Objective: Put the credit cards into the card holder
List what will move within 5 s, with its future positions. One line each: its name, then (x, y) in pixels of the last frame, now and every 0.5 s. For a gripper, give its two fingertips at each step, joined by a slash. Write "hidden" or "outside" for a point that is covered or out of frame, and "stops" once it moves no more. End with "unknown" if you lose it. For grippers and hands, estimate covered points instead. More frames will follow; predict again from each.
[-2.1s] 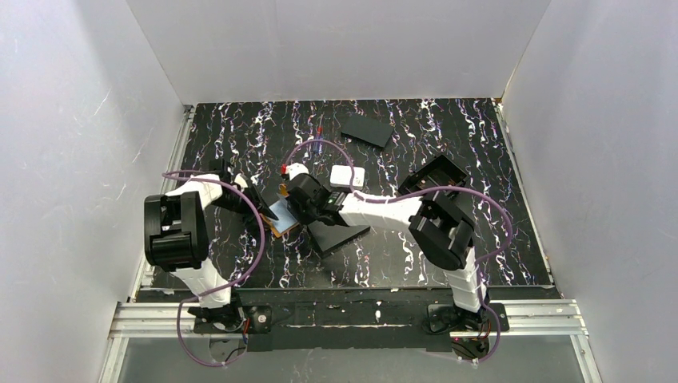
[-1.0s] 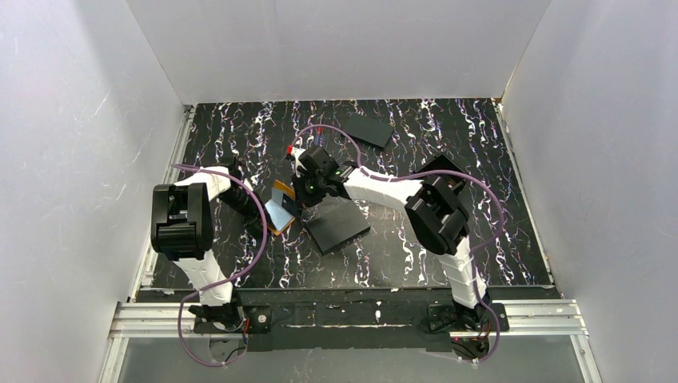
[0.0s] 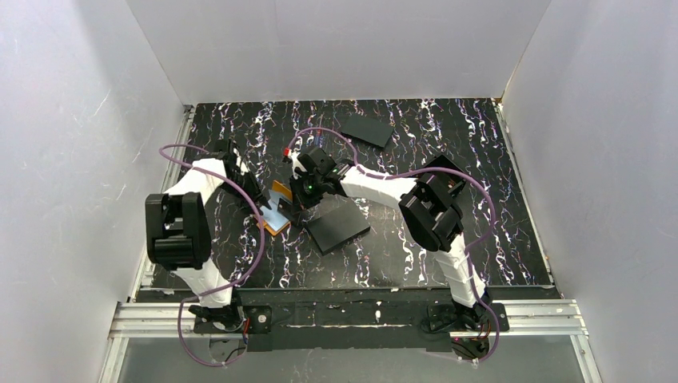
black credit card: (288, 208) (279, 203) (278, 199) (281, 194) (281, 194) (281, 195) (279, 197) (279, 199) stops
robot's right gripper: (293, 212)/(293, 212) (286, 207)/(286, 207) (283, 202)/(283, 202) (287, 193)/(287, 193) (288, 199)/(288, 199) (285, 198)/(285, 198) (284, 201)/(284, 201) (287, 203)/(287, 203) stops

